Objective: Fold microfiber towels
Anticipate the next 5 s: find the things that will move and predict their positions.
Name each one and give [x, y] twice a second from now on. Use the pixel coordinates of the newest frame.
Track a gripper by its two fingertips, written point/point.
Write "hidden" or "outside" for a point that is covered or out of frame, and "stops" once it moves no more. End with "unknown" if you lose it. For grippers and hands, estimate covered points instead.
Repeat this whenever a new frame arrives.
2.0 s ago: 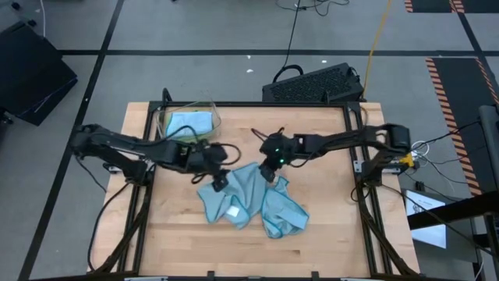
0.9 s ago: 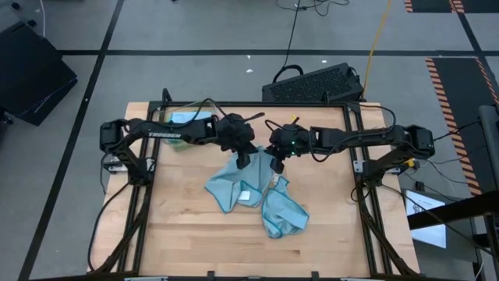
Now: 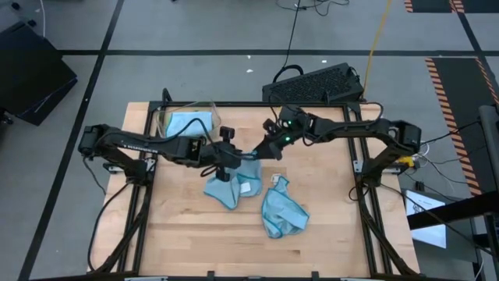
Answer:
light blue microfiber towel: [235, 180] [235, 179] [248, 169] [261, 158] [276, 153] [295, 154] [275, 154] [282, 154] [301, 119] [299, 111] [296, 109]
robot's left gripper: [242, 151]/[242, 151] [241, 148]/[241, 149] [237, 154]/[239, 162] [248, 122]/[252, 133] [278, 116]/[277, 128] [289, 103]/[284, 113] [292, 132]/[285, 138] [280, 124]/[277, 125] [271, 124]/[271, 125] [274, 131]/[276, 134] [263, 165]/[267, 169]
robot's right gripper: [253, 156]/[253, 150] [249, 153]/[249, 152] [258, 145]/[258, 144] [278, 130]/[278, 130] [291, 125]/[291, 125] [292, 127]/[292, 127] [291, 123]/[291, 123] [306, 103]/[306, 103] [311, 85]/[311, 85] [313, 67]/[313, 67] [316, 54]/[316, 54]

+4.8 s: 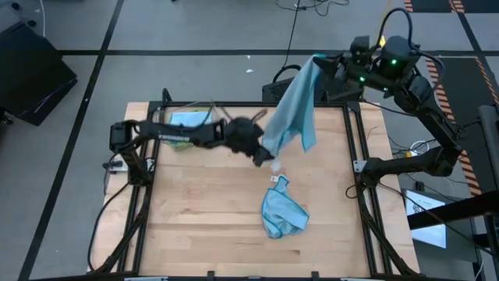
light blue microfiber towel: [294, 112] [298, 105] [307, 160] [304, 155] [286, 97] [281, 124] [303, 125] [294, 123] [285, 121] [282, 119] [282, 116]
robot's left gripper: [270, 151]/[274, 156] [268, 144]/[271, 146] [285, 100]/[289, 107] [316, 134]/[315, 139] [275, 73]/[275, 73] [258, 126]/[265, 133] [265, 139]/[273, 146] [273, 116]/[281, 124] [252, 84]/[261, 88] [271, 105]/[278, 112] [262, 126]/[270, 133]
robot's right gripper: [315, 58]/[315, 58] [315, 84]/[315, 84] [321, 121]/[321, 121] [317, 106]/[317, 106] [308, 71]/[308, 71] [303, 87]/[303, 87] [300, 90]/[300, 90] [298, 68]/[298, 68] [293, 82]/[293, 82] [291, 72]/[291, 72] [292, 70]/[292, 70]

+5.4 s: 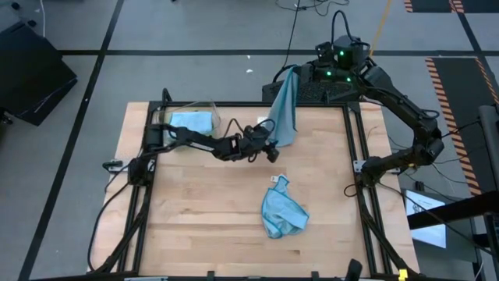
light blue microfiber towel: [282, 114] [283, 113] [284, 112] [283, 112] [282, 112] [281, 112] [281, 113] [280, 114] [282, 115] [285, 123] [286, 137]
robot's left gripper: [270, 134]/[278, 141] [275, 132]/[283, 138] [272, 125]/[281, 129] [271, 130]/[280, 134] [271, 132]/[279, 136] [281, 137]/[283, 138] [278, 131]/[286, 135] [274, 131]/[280, 134] [274, 134]/[275, 134] [262, 125]/[262, 125] [246, 127]/[246, 127]
robot's right gripper: [293, 69]/[293, 69] [293, 68]/[293, 68] [293, 68]/[293, 68] [292, 69]/[292, 69] [291, 70]/[291, 70] [291, 70]/[291, 70] [290, 72]/[290, 72] [286, 76]/[286, 76] [287, 78]/[287, 78] [296, 88]/[296, 88] [314, 106]/[314, 106]

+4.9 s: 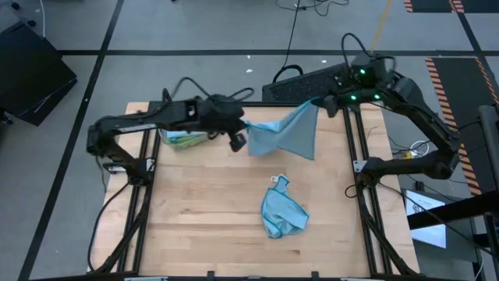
light blue microfiber towel: [287, 133] [284, 155] [287, 165] [277, 149] [275, 175] [272, 165] [272, 154] [272, 158] [273, 160] stops
robot's left gripper: [248, 124]/[248, 124] [238, 153]/[238, 153] [243, 136]/[243, 136] [245, 123]/[245, 123] [246, 160]/[246, 160] [242, 125]/[243, 126] [240, 132]/[240, 132] [240, 152]/[240, 152] [238, 160]/[238, 160] [239, 163]/[239, 163] [235, 154]/[235, 155]
robot's right gripper: [310, 102]/[310, 102] [328, 127]/[328, 127] [330, 123]/[330, 123] [316, 129]/[316, 129] [329, 162]/[329, 162] [307, 124]/[307, 124] [305, 138]/[305, 138] [309, 155]/[309, 155] [311, 159]/[311, 159] [312, 163]/[312, 163] [313, 165]/[313, 165]

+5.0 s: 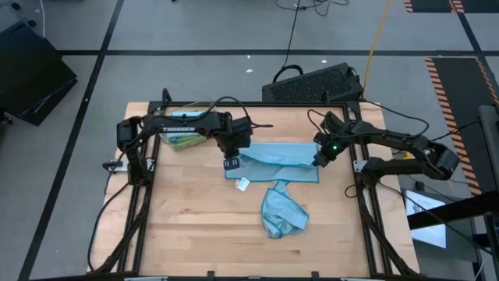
robot's left gripper: [235, 154]/[235, 155] [238, 161]/[238, 162] [233, 160]/[233, 167] [230, 148]/[235, 155] [239, 142]/[242, 145] [237, 156]/[238, 157] [236, 156]/[237, 157] [236, 145]/[237, 146] [248, 151]/[249, 152] [284, 156]/[284, 158] [312, 167]/[311, 178]
robot's right gripper: [313, 165]/[313, 165] [312, 171]/[316, 169] [312, 171]/[317, 169] [310, 170]/[316, 168] [295, 160]/[300, 158] [295, 168]/[298, 166] [301, 176]/[304, 174] [300, 176]/[304, 174] [306, 162]/[311, 160] [315, 156]/[326, 151] [320, 160]/[329, 154]

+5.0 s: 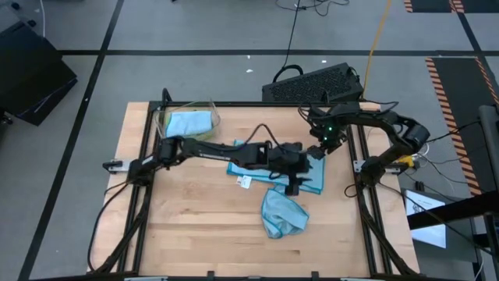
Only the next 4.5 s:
light blue microfiber towel: [277, 166] [277, 166] [277, 166] [277, 166] [275, 164] [272, 163] [270, 164] stops
robot's left gripper: [312, 167]/[311, 178] [314, 184]/[312, 195] [313, 185]/[310, 197] [312, 183]/[309, 194] [307, 186]/[307, 187] [301, 179]/[301, 179] [298, 177]/[298, 177] [297, 172]/[297, 172] [297, 168]/[297, 168] [297, 167]/[297, 167]
robot's right gripper: [320, 160]/[329, 154] [320, 162]/[328, 158] [322, 160]/[331, 158] [321, 155]/[331, 155] [321, 156]/[330, 155] [313, 160]/[320, 156] [314, 171]/[315, 163] [307, 182]/[308, 172] [302, 184]/[305, 174] [301, 177]/[301, 176]

